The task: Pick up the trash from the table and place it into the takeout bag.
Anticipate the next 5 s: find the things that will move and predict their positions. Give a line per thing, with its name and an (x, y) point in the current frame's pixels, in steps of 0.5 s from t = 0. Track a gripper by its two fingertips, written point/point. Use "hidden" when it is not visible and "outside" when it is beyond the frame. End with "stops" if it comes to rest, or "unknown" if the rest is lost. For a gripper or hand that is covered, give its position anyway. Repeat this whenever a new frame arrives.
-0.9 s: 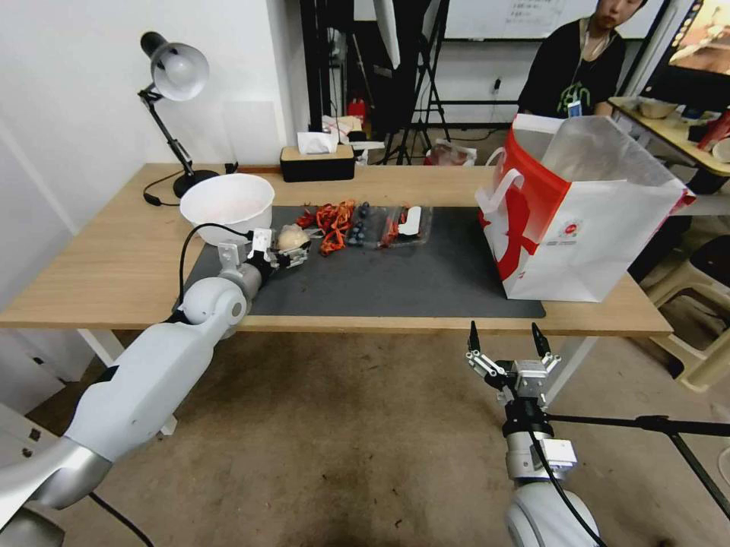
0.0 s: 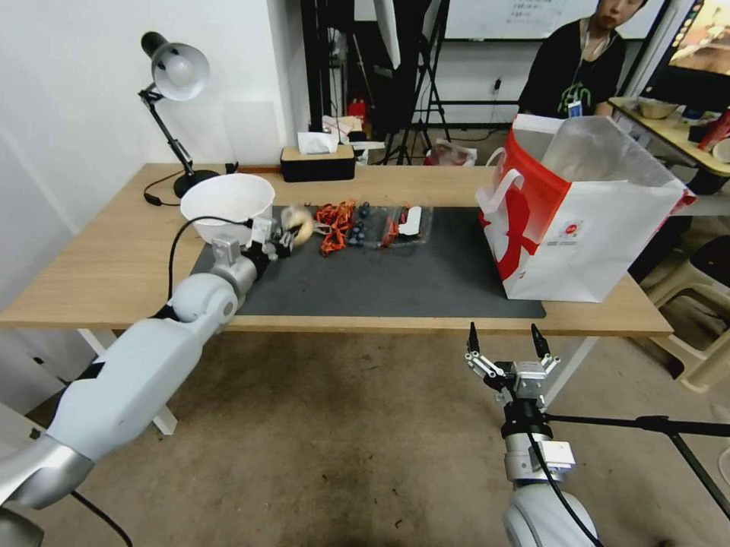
bread in clear plastic wrapper: (297, 224) (393, 162) (483, 116) (560, 119) (590, 143) (576, 148) hidden hidden hidden hidden hidden
robot's left gripper: (300, 220)/(302, 221) (377, 149)/(379, 150) (496, 105)/(497, 106) (566, 119)/(568, 121) (599, 144)/(600, 146) (578, 140)/(591, 160) (573, 103)/(609, 140) (456, 87)/(500, 102) (388, 121)/(431, 128) (316, 145)/(356, 150) (275, 197)/(315, 203)

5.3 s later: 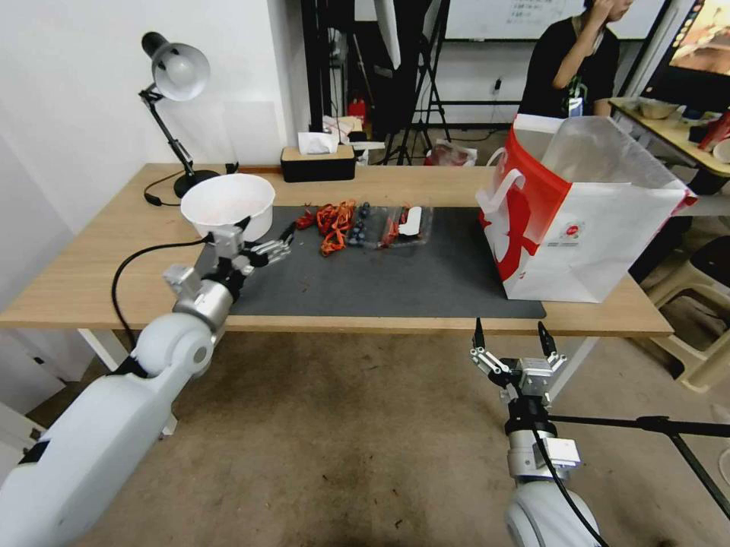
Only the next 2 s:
robot's left gripper: (250, 219)/(293, 224) (225, 260)/(272, 267) (200, 287)/(251, 292) (187, 300)/(239, 303) (188, 302)/(239, 305)

